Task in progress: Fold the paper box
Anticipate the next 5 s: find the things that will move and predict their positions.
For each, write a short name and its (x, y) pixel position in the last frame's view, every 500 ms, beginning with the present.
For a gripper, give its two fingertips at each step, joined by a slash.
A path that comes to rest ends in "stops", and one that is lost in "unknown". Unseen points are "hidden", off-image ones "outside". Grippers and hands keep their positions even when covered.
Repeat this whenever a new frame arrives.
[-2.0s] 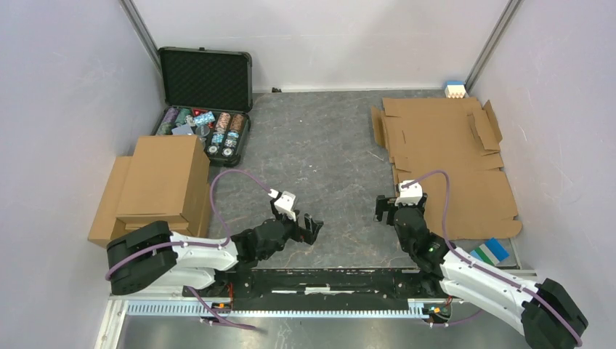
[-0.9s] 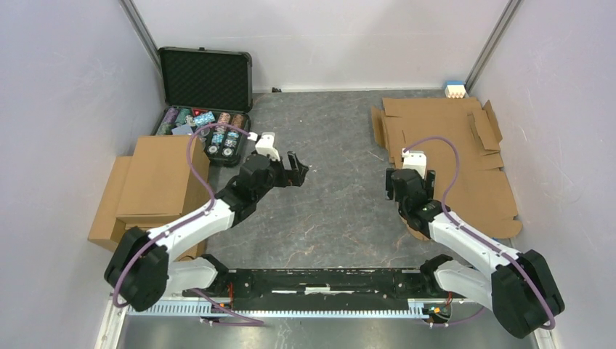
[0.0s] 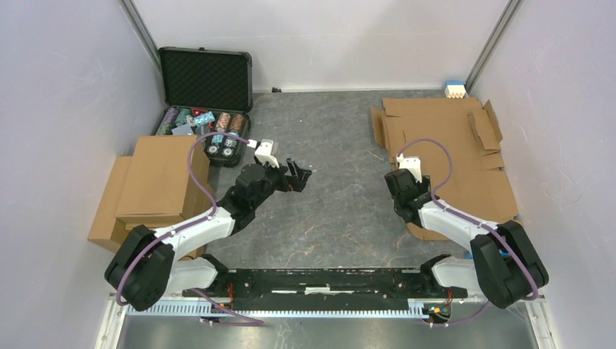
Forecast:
brown cardboard box blank: (447, 168) (447, 168) (435, 155) (354, 168) (329, 172) (329, 172) (331, 180) (323, 186) (321, 201) (319, 211) (316, 209)
robot's left gripper: (289, 167)/(310, 170) (287, 169)/(309, 172) (288, 168)/(309, 172) (276, 172)/(298, 169) (255, 179)/(278, 170) (255, 191)/(268, 181) (264, 185)/(264, 185) (259, 179)/(259, 179) (254, 184)/(254, 184) (251, 181)/(251, 181) (250, 180)/(250, 180)
robot's right gripper: (406, 198)/(426, 198) (421, 193)/(421, 193) (402, 163)/(402, 163) (339, 197)/(356, 187) (351, 197)/(371, 187) (354, 207)/(373, 196) (369, 196)/(392, 186) (359, 185)/(381, 174) (349, 172)/(371, 162) (343, 168)/(363, 159) (361, 163)/(363, 162)

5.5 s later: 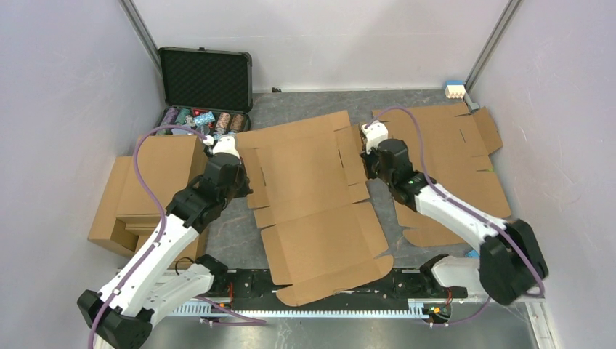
brown cardboard box blank: (314, 207) (317, 202) (321, 200) (328, 201) (329, 203) (329, 205) (330, 207) (332, 207) (316, 220) (299, 240) (299, 241)
robot's left gripper: (247, 179)/(247, 179) (252, 175)/(252, 175) (248, 175)/(248, 175) (246, 177)/(254, 176) (247, 182)/(264, 179) (257, 206)/(273, 201) (268, 230)/(282, 227) (281, 227)/(281, 227) (265, 165)/(265, 165) (261, 168)/(261, 168) (259, 185)/(259, 185)
robot's right gripper: (365, 159)/(365, 159) (376, 166)/(376, 166) (392, 167)/(392, 167) (394, 169)/(394, 169) (388, 174)/(388, 174) (392, 180)/(392, 180) (394, 185)/(394, 185) (394, 190)/(394, 190) (373, 204)/(373, 204) (358, 221)/(372, 210) (361, 204)/(382, 197)

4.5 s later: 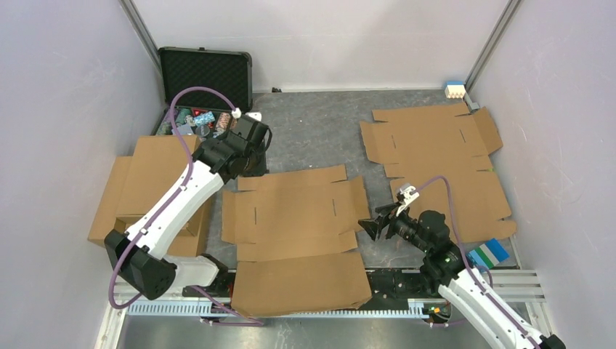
brown cardboard box blank: (297, 241) (299, 240) (311, 229) (343, 196) (352, 195) (353, 195) (353, 194) (353, 190) (349, 179) (336, 167) (324, 162)
robot's left gripper: (261, 170)/(261, 170) (259, 185)/(260, 185) (260, 190)/(260, 190) (269, 212)/(277, 211) (269, 234)/(287, 229) (274, 243)/(295, 234) (282, 234)/(293, 226) (285, 231)/(292, 224) (283, 214)/(283, 214) (266, 169)/(266, 169) (249, 165)/(249, 165)
robot's right gripper: (358, 221)/(374, 210) (361, 203)/(381, 197) (361, 177)/(361, 177) (416, 179)/(416, 179) (426, 200)/(426, 200) (426, 204)/(426, 204) (428, 204)/(428, 204) (423, 205)/(423, 205) (417, 203)/(417, 203) (381, 207)/(389, 206) (380, 196)/(405, 192)

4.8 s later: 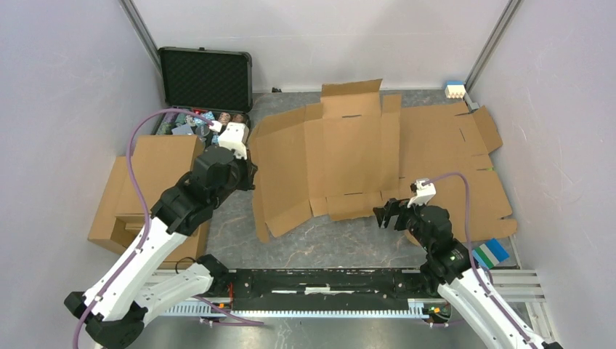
brown cardboard box blank: (327, 162) (319, 162) (320, 164) (321, 163) (323, 165) (321, 165) (318, 164) (315, 162) (311, 164) (307, 167) (312, 176)
robot's left gripper: (256, 166)/(256, 166) (244, 171)/(244, 171) (245, 172)/(245, 172) (251, 173)/(251, 173) (254, 172)/(254, 172) (257, 169)/(257, 169) (254, 168)/(254, 168) (255, 164)/(255, 164) (260, 164)/(260, 164) (262, 163)/(262, 163) (261, 185)/(261, 185)
robot's right gripper: (375, 208)/(398, 204) (377, 187)/(403, 181) (374, 189)/(399, 184) (366, 203)/(388, 194) (359, 212)/(381, 199) (359, 213)/(380, 199) (353, 209)/(372, 195) (354, 216)/(370, 202) (358, 213)/(375, 200) (352, 216)/(368, 201) (344, 209)/(358, 195)

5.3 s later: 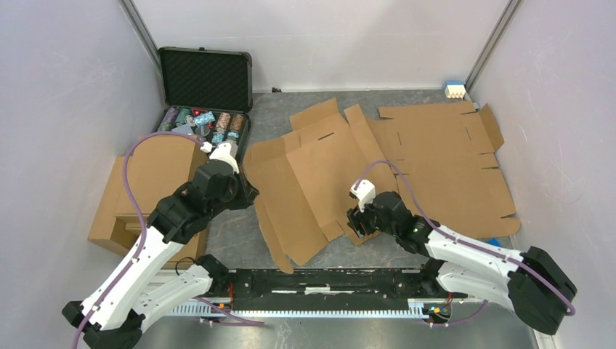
brown cardboard box blank: (318, 183) (315, 189) (313, 194) (310, 196) (308, 197) (308, 197) (311, 189) (312, 174) (313, 164) (316, 164) (318, 164)
robot's left gripper: (258, 191)/(258, 191) (253, 211)/(267, 206) (260, 218)/(263, 216) (248, 230)/(269, 219) (246, 243)/(262, 231) (255, 235)/(264, 227) (258, 222)/(258, 222) (261, 184)/(261, 184) (251, 181)/(251, 181) (263, 183)/(263, 183) (266, 185)/(266, 185)
robot's right gripper: (348, 222)/(360, 211) (358, 231)/(365, 225) (358, 231)/(366, 226) (359, 231)/(366, 226) (359, 232)/(367, 226) (359, 232)/(367, 226) (359, 232)/(367, 226) (358, 226)/(374, 215) (352, 227)/(368, 215) (344, 234)/(357, 221) (344, 237)/(360, 220)

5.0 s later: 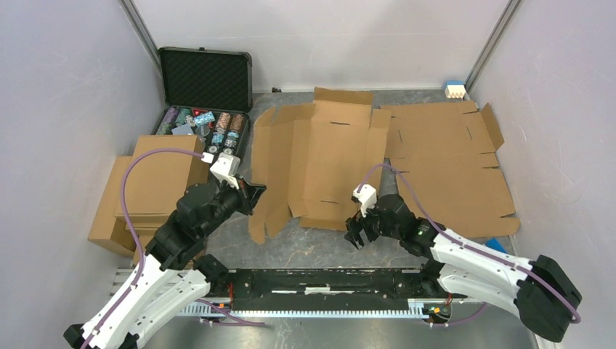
robot's left gripper: (266, 185)/(266, 185) (262, 186)/(262, 186) (260, 193)/(260, 193) (259, 193)/(259, 193) (265, 194)/(265, 194) (266, 195)/(266, 195) (267, 198)/(267, 198) (266, 199)/(266, 199) (271, 201)/(271, 201) (277, 198)/(277, 198) (281, 204)/(281, 204)
robot's right gripper: (345, 235)/(361, 218) (364, 207)/(389, 197) (365, 205)/(387, 204) (365, 207)/(383, 209) (361, 209)/(374, 213) (366, 190)/(387, 191) (358, 202)/(371, 202) (355, 200)/(363, 201) (354, 207)/(361, 208) (349, 193)/(356, 190) (346, 195)/(361, 187)

